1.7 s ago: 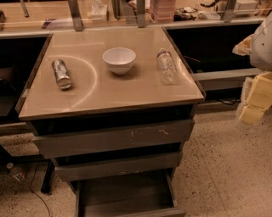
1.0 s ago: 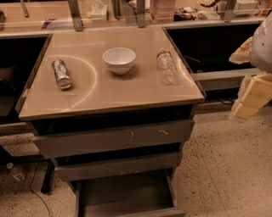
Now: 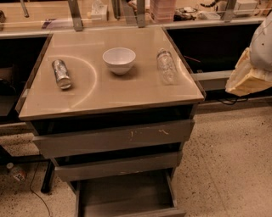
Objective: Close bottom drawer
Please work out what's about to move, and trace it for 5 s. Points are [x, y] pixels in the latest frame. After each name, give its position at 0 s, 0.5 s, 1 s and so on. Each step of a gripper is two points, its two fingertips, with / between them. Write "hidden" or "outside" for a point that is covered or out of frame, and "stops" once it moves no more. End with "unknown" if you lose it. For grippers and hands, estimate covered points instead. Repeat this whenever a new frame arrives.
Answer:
robot gripper: [227, 87]/[227, 91] [227, 90]/[227, 94] [210, 108]/[210, 112] [161, 144]/[161, 148] [130, 183]/[130, 186] [133, 193]/[132, 196] outside outside outside outside outside

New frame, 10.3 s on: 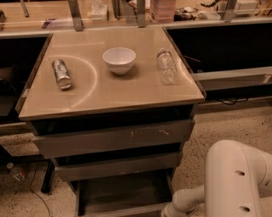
gray drawer: [126, 195] [126, 194] [126, 194] [125, 193] [125, 191] [124, 190] [124, 189] [124, 189] [124, 189] [122, 186] [122, 184]
robot gripper: outside outside outside [154, 212]/[154, 215] [151, 207]/[150, 210] [148, 204]/[147, 207] [144, 201]/[143, 204] [142, 201]/[141, 203] [142, 200]/[141, 203] [147, 190]/[135, 213] [149, 186]/[133, 215]

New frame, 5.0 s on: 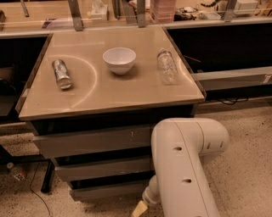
robot gripper: [149, 186]/[133, 215] [146, 191]/[136, 212] [142, 200]/[140, 204] [142, 197]/[141, 200] [144, 193]/[143, 195] [145, 190]/[144, 192] [147, 189]/[147, 191] [147, 189]/[147, 191] [150, 184]/[142, 197] [155, 179]/[138, 203] [158, 180]/[142, 204]

